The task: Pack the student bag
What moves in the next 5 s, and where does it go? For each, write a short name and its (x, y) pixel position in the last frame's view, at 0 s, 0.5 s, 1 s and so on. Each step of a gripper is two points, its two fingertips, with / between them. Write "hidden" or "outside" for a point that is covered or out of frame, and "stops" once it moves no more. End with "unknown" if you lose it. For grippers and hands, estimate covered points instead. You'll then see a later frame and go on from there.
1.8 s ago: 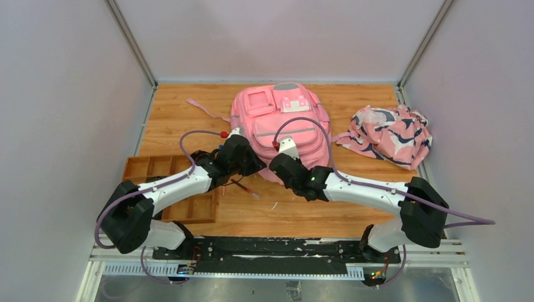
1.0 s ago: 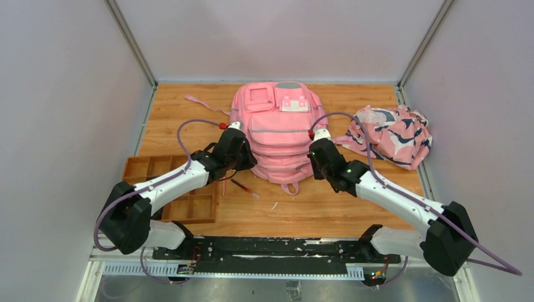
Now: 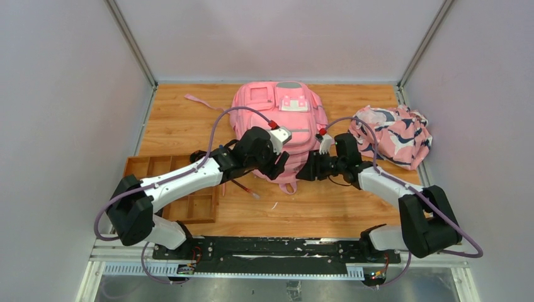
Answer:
pink backpack: (279, 132) (279, 132) (279, 132) (280, 132) (280, 133) (279, 139) (278, 144) (280, 145) (285, 143) stops
robot's left gripper: (273, 159)/(284, 170) (273, 158)/(284, 168) (272, 156)/(284, 167) (278, 162)/(288, 176) (285, 168)/(285, 168) (269, 174)/(269, 174) (263, 176)/(263, 176) (265, 179)/(265, 179) (286, 180)/(286, 180) (294, 139)/(310, 156) (233, 149)/(254, 150)
robot's right gripper: (296, 176)/(301, 175) (296, 175)/(300, 174) (295, 174)/(297, 174) (304, 173)/(304, 173) (312, 175)/(312, 175) (324, 169)/(324, 169) (330, 156)/(330, 156) (331, 153)/(331, 153) (332, 145)/(348, 147) (330, 150)/(347, 150) (302, 161)/(315, 167)

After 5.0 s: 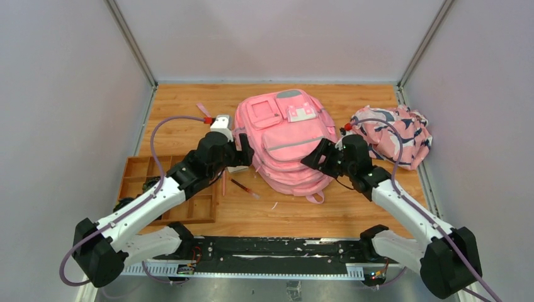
pink backpack: (287, 142) (284, 138) (280, 134) (279, 131) (279, 129) (285, 133) (293, 140) (307, 148) stops
robot's left gripper: (232, 149)/(253, 150) (226, 159)/(247, 157) (237, 160)/(256, 161) (237, 153)/(252, 156) (239, 150)/(255, 154) (242, 152)/(257, 155) (249, 144)/(263, 144) (266, 126)/(278, 125) (252, 113)/(267, 113) (226, 148)/(243, 147) (226, 154)/(243, 153)
robot's right gripper: (302, 161)/(315, 167) (294, 152)/(305, 160) (293, 142)/(301, 148) (295, 139)/(303, 147) (295, 138)/(299, 149) (303, 131)/(303, 131) (310, 145)/(310, 145) (290, 183)/(297, 186) (297, 181)/(308, 177) (301, 180)/(310, 170) (307, 168)/(307, 168)

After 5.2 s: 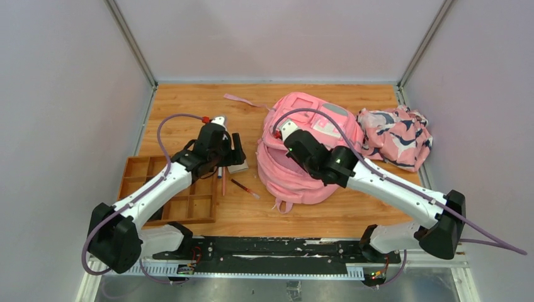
pink backpack: (307, 148) (306, 146) (307, 146) (307, 147) (308, 148) (309, 150) (310, 152) (310, 151) (313, 150) (317, 150) (318, 151)
pink and navy patterned pouch: (395, 138) (395, 138) (395, 138) (395, 138) (395, 138) (395, 138) (395, 138) (395, 138) (399, 139) (403, 141) (406, 143)
small beige notebook: (236, 159) (236, 159) hidden hidden (243, 154) (230, 152) (246, 166) (274, 174) (292, 164) (306, 156) (307, 155)
robot's left gripper: (227, 158)/(244, 156) (222, 160)/(240, 157) (226, 169)/(243, 164) (228, 167)/(244, 160) (238, 159)/(238, 159) (225, 149)/(225, 149) (243, 171)/(243, 171) (268, 178)/(268, 178) (291, 161)/(291, 161) (300, 153)/(302, 152) (287, 157)/(292, 155)
robot's right gripper: (307, 154)/(307, 154) (308, 140)/(308, 140) (308, 143)/(308, 143) (310, 146)/(310, 146) stops

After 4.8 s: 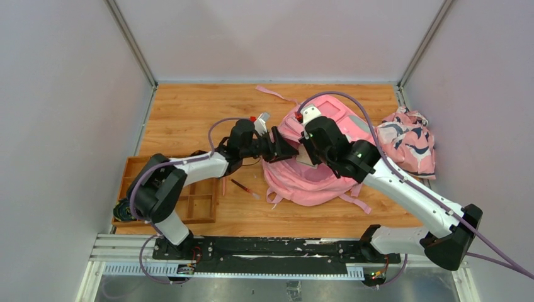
pink backpack: (318, 151) (319, 151) (322, 151) (323, 153) (323, 155) (323, 155) (307, 151) (297, 150) (292, 150) stops
robot's left gripper: (292, 157)/(299, 153) (290, 162)/(293, 161) (304, 153)/(307, 153) (282, 166)/(288, 167) (262, 145)/(272, 143) (274, 139)/(282, 138) (265, 161)/(273, 160) (265, 171)/(275, 174) (254, 165)/(266, 166) (251, 173)/(263, 172) (256, 176)/(269, 175)
robot's right gripper: (311, 148)/(311, 148) (310, 149)/(310, 149) (314, 149)/(314, 149) (312, 161)/(312, 161) (329, 164)/(345, 160) (351, 167)/(364, 170) (331, 153)/(347, 155) (328, 126)/(347, 126) (298, 177)/(314, 172) (287, 188)/(301, 188) (284, 191)/(294, 192)

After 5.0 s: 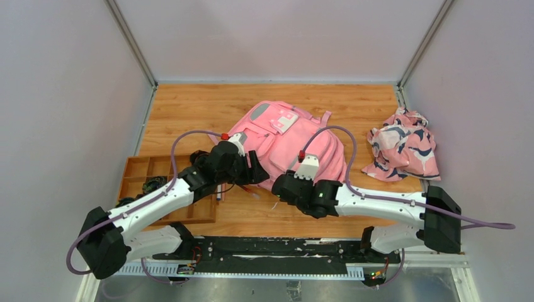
pink backpack: (292, 150) (292, 150) (292, 150) (300, 143) (301, 141) (301, 141) (301, 141) (301, 141) (302, 140) (308, 140) (310, 143)
robot's left gripper: (256, 176)/(269, 175) (262, 178)/(271, 177) (262, 170)/(262, 170) (256, 147)/(256, 147) (275, 149)/(284, 153) (286, 163)/(297, 165) (283, 169)/(294, 161) (291, 168)/(298, 158) (292, 159)/(292, 159) (278, 145)/(278, 145) (251, 127)/(272, 121)
robot's right gripper: (283, 191)/(293, 192) (287, 190)/(287, 190) (299, 188)/(299, 188) (323, 179)/(323, 179) (324, 179)/(324, 179) (321, 180)/(321, 180) (319, 182)/(319, 182) (319, 182)/(319, 182) (323, 180)/(323, 180) (333, 172)/(333, 172) (311, 182)/(311, 182)

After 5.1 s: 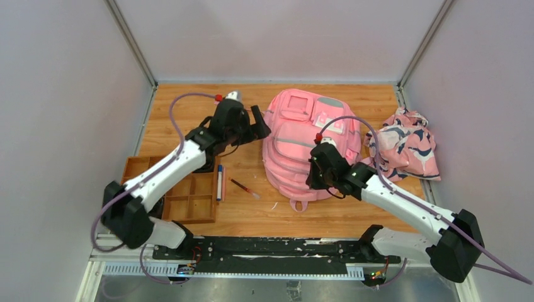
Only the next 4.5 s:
robot's left gripper: (249, 136)/(270, 130) (265, 174)/(282, 162) (278, 170)/(289, 162) (278, 163)/(278, 163) (252, 134)/(252, 134) (270, 166)/(284, 158) (280, 168)/(289, 160) (278, 155)/(278, 155) (263, 143)/(263, 143) (263, 142)/(263, 142)
robot's right gripper: (308, 182)/(308, 182) (307, 182)/(307, 182) (307, 182)/(307, 182) (308, 181)/(308, 181) (328, 178)/(328, 178) (318, 182)/(318, 182) (317, 181)/(317, 181) (318, 180)/(318, 180) (319, 170)/(319, 170) (338, 161)/(338, 161)

